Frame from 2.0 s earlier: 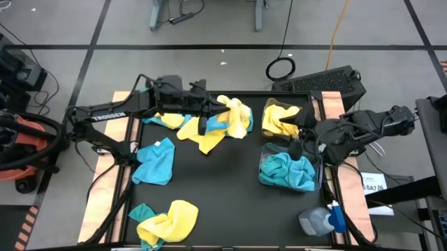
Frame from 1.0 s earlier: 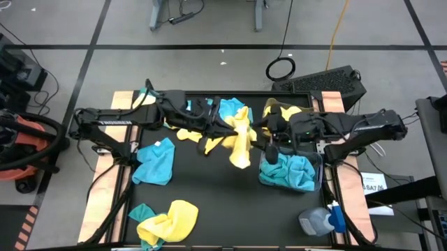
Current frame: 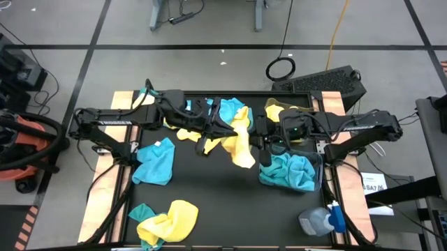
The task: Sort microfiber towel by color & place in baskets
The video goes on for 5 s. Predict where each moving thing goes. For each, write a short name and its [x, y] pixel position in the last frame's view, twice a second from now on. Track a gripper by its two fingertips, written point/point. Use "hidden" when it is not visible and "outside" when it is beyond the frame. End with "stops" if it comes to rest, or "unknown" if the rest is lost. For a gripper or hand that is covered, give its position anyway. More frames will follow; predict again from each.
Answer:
yellow microfiber towel: [238, 144] [239, 146] [258, 149] [267, 139] [276, 128] [283, 120] [284, 122] [285, 125] stops
robot's left gripper: [238, 133]/[238, 133] [240, 124]/[239, 132] [238, 121]/[238, 132] [234, 123]/[235, 134] [233, 120]/[234, 132] [232, 128]/[233, 140] [232, 129]/[232, 141] [232, 129]/[232, 140] [232, 129]/[232, 140] [231, 125]/[232, 136] [230, 114]/[232, 124]
robot's right gripper: [237, 140]/[237, 139] [241, 139]/[241, 139] [262, 143]/[262, 143] [285, 110]/[285, 110] [306, 100]/[306, 100] [295, 116]/[295, 116] [286, 127]/[286, 127] [282, 134]/[283, 133] [283, 134]/[285, 132] [283, 133]/[289, 127] [285, 130]/[292, 124]

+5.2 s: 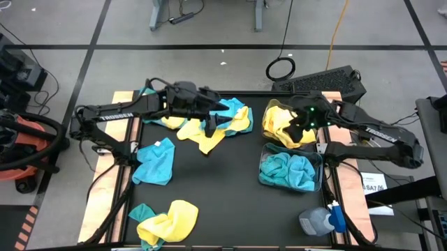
robot's left gripper: [229, 108]/[232, 119] [229, 104]/[232, 114] [229, 104]/[232, 114] [231, 101]/[234, 111] [231, 100]/[235, 109] [231, 97]/[235, 106] [229, 93]/[234, 101] [225, 76]/[232, 80] [226, 86]/[233, 89] [222, 83]/[230, 85] [220, 87]/[227, 88]
robot's right gripper: [283, 130]/[289, 123] [275, 128]/[276, 121] [276, 124]/[273, 116] [274, 125]/[270, 116] [266, 136]/[261, 128] [265, 141]/[259, 132] [259, 145]/[255, 136] [272, 160]/[266, 151] [271, 156]/[267, 146] stops

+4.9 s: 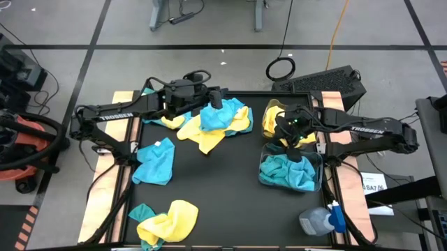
blue microfiber towel: [221, 114] [221, 114] [221, 114] [221, 114] [221, 114] [221, 114] [221, 114] [221, 114] [225, 111] [232, 112] [239, 115]
robot's left gripper: [220, 87]/[228, 89] [217, 86]/[226, 88] [212, 98]/[219, 105] [205, 115]/[209, 125] [197, 131]/[199, 141] [190, 139]/[192, 150] [203, 122]/[208, 131] [213, 122]/[218, 129] [221, 121]/[221, 121] [222, 110]/[222, 111] [231, 115]/[231, 116]
robot's right gripper: [272, 155]/[269, 144] [267, 156]/[264, 146] [258, 151]/[256, 141] [246, 144]/[245, 135] [242, 151]/[240, 141] [240, 158]/[239, 148] [241, 156]/[241, 147] [243, 160]/[244, 151] [245, 162]/[246, 155] [249, 138]/[251, 127] [253, 125]/[258, 110]

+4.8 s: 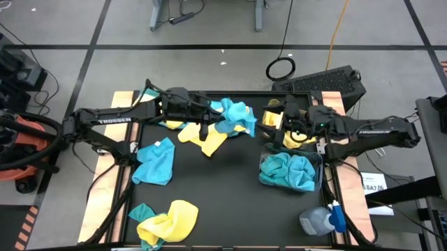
blue microfiber towel: [235, 116] [243, 116] [244, 123] [247, 125] [271, 145] [279, 158] [285, 168] stops
robot's left gripper: [226, 117]/[226, 117] [236, 117]/[236, 117] [244, 126]/[243, 126] [243, 124]/[243, 131] [239, 132]/[236, 144] [232, 139]/[230, 150] [222, 145]/[221, 156] [219, 150]/[218, 160] [215, 159]/[212, 170] [214, 161]/[211, 171] [212, 162]/[209, 172]
robot's right gripper: [255, 123]/[261, 108] [247, 127]/[251, 112] [239, 131]/[243, 116] [243, 125]/[244, 121] [268, 145]/[268, 144] [287, 168]/[287, 167] [283, 173]/[284, 172] [280, 176]/[280, 174] [279, 178]/[282, 170] [281, 175]/[284, 166] [282, 176]/[285, 166]

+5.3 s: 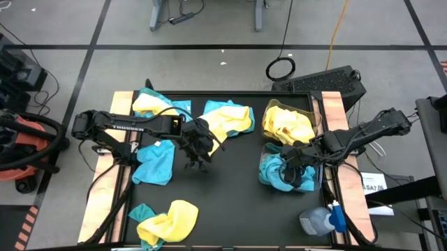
yellow microfiber towel: [170, 222] [170, 222] [170, 222] [170, 222] [170, 222] [171, 222] [185, 205] [206, 178] [230, 154] [246, 147] [244, 150]
robot's left gripper: [210, 162]/[207, 173] [202, 172]/[198, 182] [188, 180]/[183, 190] [164, 205]/[158, 216] [155, 224]/[149, 238] [158, 209]/[157, 223] [163, 212]/[163, 213] [188, 177]/[188, 177] [225, 142]/[225, 143] [249, 140]/[249, 140] [252, 142]/[252, 142]
robot's right gripper: [283, 173]/[284, 168] [285, 171]/[285, 170] [283, 174]/[284, 172] [280, 178]/[282, 168] [281, 175]/[282, 161] [282, 176]/[282, 162] [282, 177]/[283, 163] [282, 178]/[281, 164] [270, 168]/[269, 152] [255, 152]/[257, 136] [243, 153]/[244, 141]

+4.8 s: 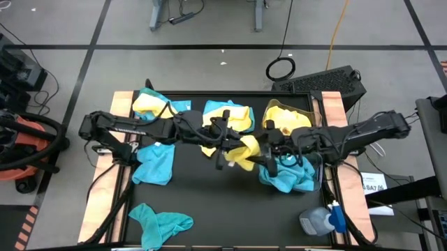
yellow microfiber towel: [244, 152] [244, 146] [259, 119] [276, 114] [282, 120] [285, 124] stops
robot's left gripper: [252, 142]/[252, 142] [252, 141]/[252, 141] [244, 141]/[244, 146] [240, 130]/[241, 145] [238, 131]/[239, 146] [236, 133]/[237, 148] [236, 134]/[237, 149] [232, 126]/[233, 141] [224, 116]/[227, 130] [212, 125]/[216, 136] [208, 137]/[211, 143]
robot's right gripper: [246, 158]/[246, 141] [244, 142]/[244, 141] [258, 121]/[258, 121] [276, 110]/[276, 110] [296, 112]/[296, 112] [286, 121]/[286, 121] [283, 128]/[283, 128] [284, 129]/[289, 124] [283, 125]/[290, 121] [281, 121]/[285, 117] [280, 125]/[284, 120]

